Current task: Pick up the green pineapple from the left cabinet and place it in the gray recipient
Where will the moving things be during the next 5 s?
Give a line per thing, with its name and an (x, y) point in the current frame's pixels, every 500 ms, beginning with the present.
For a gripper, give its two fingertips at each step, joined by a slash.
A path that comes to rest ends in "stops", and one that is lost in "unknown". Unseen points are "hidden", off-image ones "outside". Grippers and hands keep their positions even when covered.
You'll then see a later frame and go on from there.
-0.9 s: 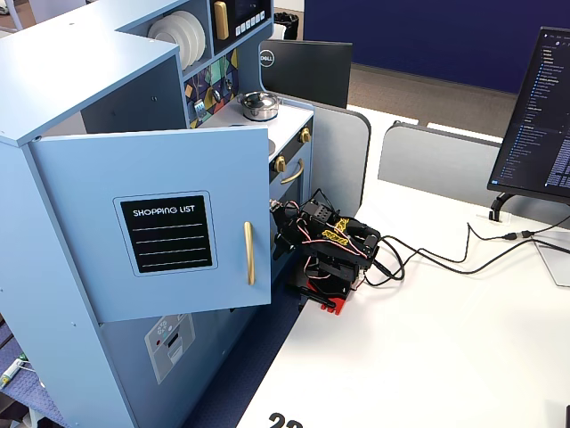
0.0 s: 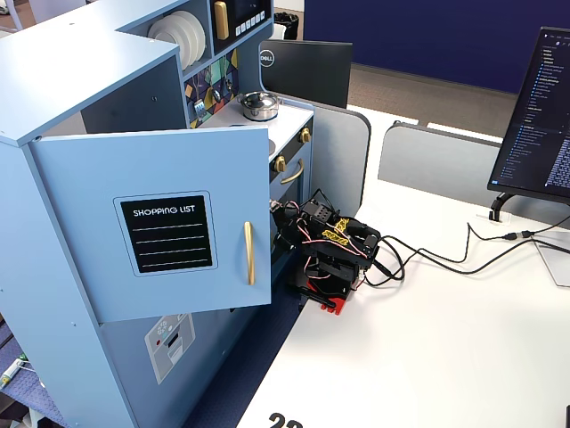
black robot gripper: (270, 259)/(266, 256) (255, 252)/(252, 247) (237, 237)/(230, 242) (222, 225)/(212, 240) (211, 221)/(201, 237) (203, 222)/(195, 236) (195, 224)/(188, 235) (195, 218)/(189, 227) (218, 182)/(213, 191) (230, 148)/(224, 157) (224, 150)/(216, 162)

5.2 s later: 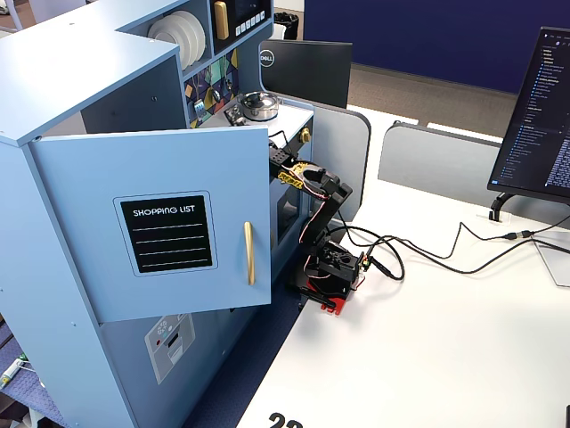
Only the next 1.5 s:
black robot gripper: (223, 159)/(212, 173) (243, 175)/(235, 185) (258, 222)/(253, 224) (271, 259)/(267, 256)

